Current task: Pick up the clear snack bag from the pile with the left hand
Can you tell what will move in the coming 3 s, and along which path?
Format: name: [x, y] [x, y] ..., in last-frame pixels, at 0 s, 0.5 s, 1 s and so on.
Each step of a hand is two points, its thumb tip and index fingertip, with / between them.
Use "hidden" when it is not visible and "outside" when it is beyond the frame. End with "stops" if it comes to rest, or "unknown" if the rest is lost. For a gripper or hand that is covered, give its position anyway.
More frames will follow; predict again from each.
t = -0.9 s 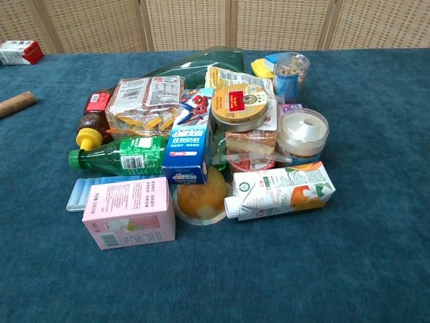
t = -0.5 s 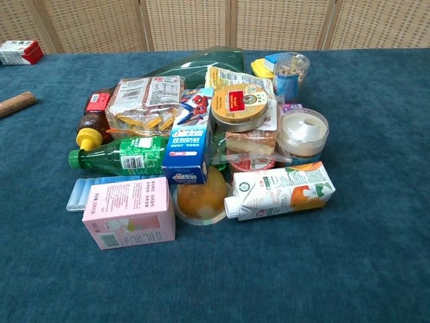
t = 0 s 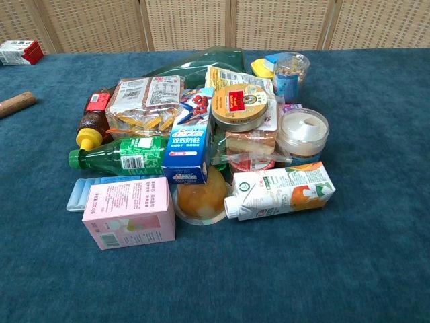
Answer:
clear snack bag: [145, 107] [145, 107] [146, 107] [146, 107] [134, 98] [104, 51] hidden
honey bottle with yellow cap: [95, 118] [95, 118] [95, 118] [95, 118] [85, 120] [84, 119] [91, 117]
dark green spray bottle: [191, 75] [191, 75] [191, 75] [191, 74] [181, 73] [169, 73] [167, 75]
five-fingered robot hand: outside [54, 100]/[92, 41] [100, 117]/[133, 67] [128, 125]/[156, 83] [109, 106]/[135, 71] [70, 49]/[97, 23] outside

